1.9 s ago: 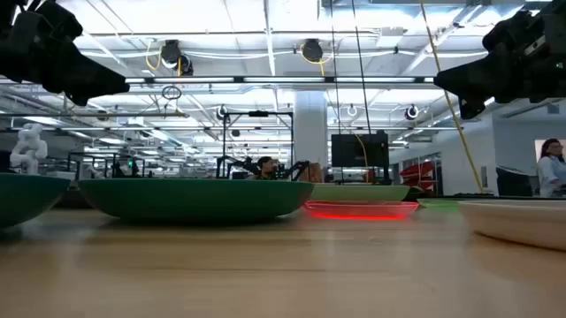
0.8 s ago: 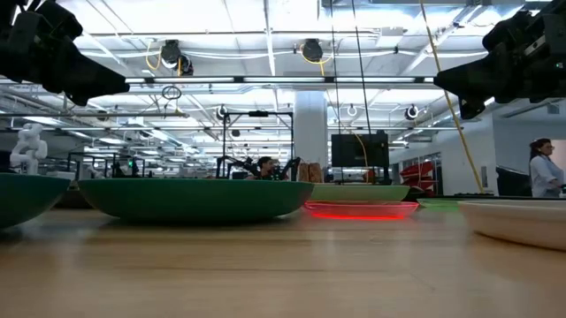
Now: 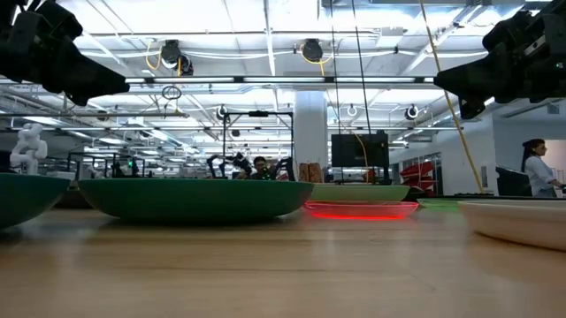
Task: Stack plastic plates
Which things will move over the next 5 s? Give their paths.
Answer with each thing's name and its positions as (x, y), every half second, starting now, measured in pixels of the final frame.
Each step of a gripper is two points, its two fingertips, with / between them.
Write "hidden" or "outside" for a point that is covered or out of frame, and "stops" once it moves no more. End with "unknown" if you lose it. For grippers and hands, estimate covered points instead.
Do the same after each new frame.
robot's left gripper: (129, 87)/(125, 81) (129, 87)/(125, 81) (129, 87)/(125, 81) (129, 87)/(125, 81) (129, 87)/(125, 81) (129, 86)/(125, 82) (131, 25)/(125, 12) (128, 8)/outside (125, 5)/outside stops
robot's right gripper: (441, 86)/(438, 88) (441, 85)/(438, 88) (441, 85)/(438, 88) (441, 85)/(438, 88) (441, 85)/(438, 88) (441, 86)/(438, 88) (441, 83)/(438, 86) (422, 67)/(421, 70) (384, 54)/(383, 58) (349, 50)/(349, 54) (309, 69)/(310, 72)

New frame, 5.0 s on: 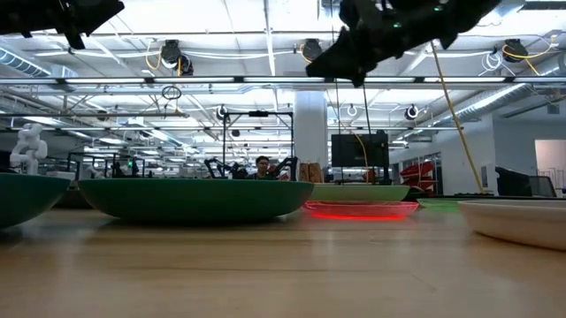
robot's left gripper: (124, 2)/outside (123, 3)/outside outside (135, 9)/(135, 3) (155, 57)/(156, 51) (164, 97)/(167, 90) (172, 119)/(176, 114) (155, 159)/(156, 155) (160, 165)/(158, 166) (154, 188)/(153, 191) (152, 198)/(150, 201)
robot's right gripper: (309, 69)/(310, 72) (279, 96)/(280, 97) (273, 133)/(273, 133) (272, 141)/(273, 141) (272, 140)/(273, 141) (296, 95)/(296, 95) (322, 54)/(321, 55) (347, 53)/(347, 54) (348, 54)/(348, 55) stops

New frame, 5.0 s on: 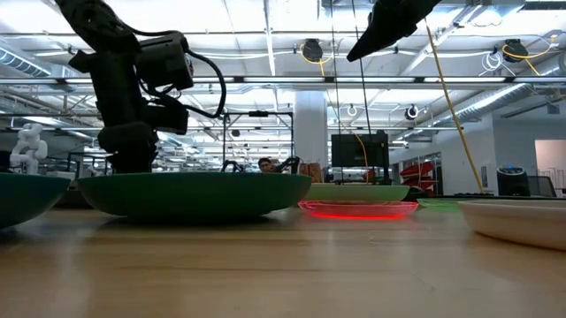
dark green plastic plate: (194, 195) (184, 197) (174, 200) (199, 174) (247, 131) (291, 117) (332, 125) (335, 148) (336, 156) stops
teal plastic plate: (27, 199) (22, 197) (17, 196) stops
robot's left gripper: (152, 198)/(150, 201) (148, 200)/(147, 201) (154, 199)/(154, 199) (190, 159)/(190, 159) (219, 119)/(219, 119) (259, 104)/(259, 104) (284, 123)/(284, 123) (289, 138)/(290, 137) (289, 146)/(290, 145) stops
robot's right gripper: (351, 57)/(350, 57) (351, 57)/(350, 57) (351, 57)/(350, 57) (359, 65)/(358, 66) (372, 70)/(371, 70) (382, 53)/(381, 54) stops

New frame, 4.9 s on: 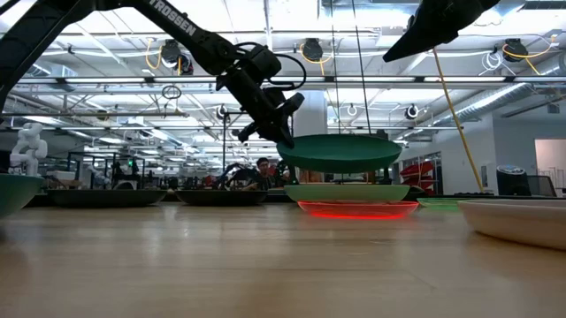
dark green plastic plate: (339, 154) (340, 152) (340, 149) (339, 167) (344, 185) (348, 188) stops
robot's left gripper: (292, 144)/(293, 144) (292, 143)/(293, 142) (293, 143)/(294, 142) (292, 143)/(296, 141) (290, 143)/(297, 139) (288, 112)/(293, 109) (219, 80)/(214, 74) (174, 76)/(163, 68) (103, 129)/(89, 125) (52, 148)/(31, 145) (53, 144)/(24, 143)
robot's right gripper: (386, 55)/(385, 56) (386, 55)/(385, 56) (386, 55)/(385, 56) (386, 55)/(385, 56) (386, 55)/(385, 56) (380, 49)/(380, 51) (372, 51)/(372, 52) stops

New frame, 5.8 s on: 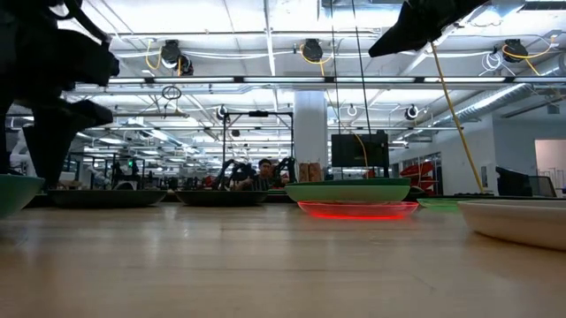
teal plastic plate: (15, 195) (16, 196) (23, 194) (55, 179) (133, 161) (211, 144) (280, 133) (315, 143) (324, 157) (325, 165) (348, 185)
robot's left gripper: (51, 187)/outside (43, 208)/outside (25, 206)/(19, 206) (81, 153)/(81, 153) (191, 77)/(191, 77) (208, 106)/(208, 106) (241, 121)/(242, 121) (273, 130)/(273, 130) (283, 142)/(283, 142) (283, 142)/(287, 141) (287, 141)/(290, 140)

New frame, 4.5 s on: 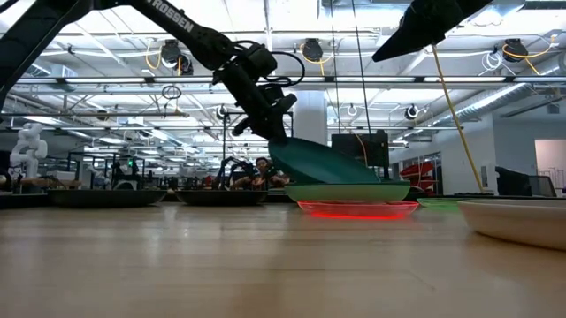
teal plastic plate: (325, 165) (348, 185) stops
robot's left gripper: (283, 142)/(287, 141) (287, 141)/(290, 140) (293, 142)/(295, 141) (289, 83)/(289, 81) (243, 80)/(243, 77) (218, 6)/(218, 3) (192, 7)/(191, 3) (171, 9)/(170, 6) (167, 24)/(167, 23) stops
robot's right gripper: (375, 55)/(374, 56) (375, 56)/(374, 56) (375, 56)/(374, 56) (373, 58)/(374, 60) (342, 52)/(342, 54) (290, 55)/(292, 57) (248, 79)/(251, 80) (215, 110)/(217, 110) (210, 170)/(212, 169) (220, 191)/(224, 188) (219, 194)/(226, 190)

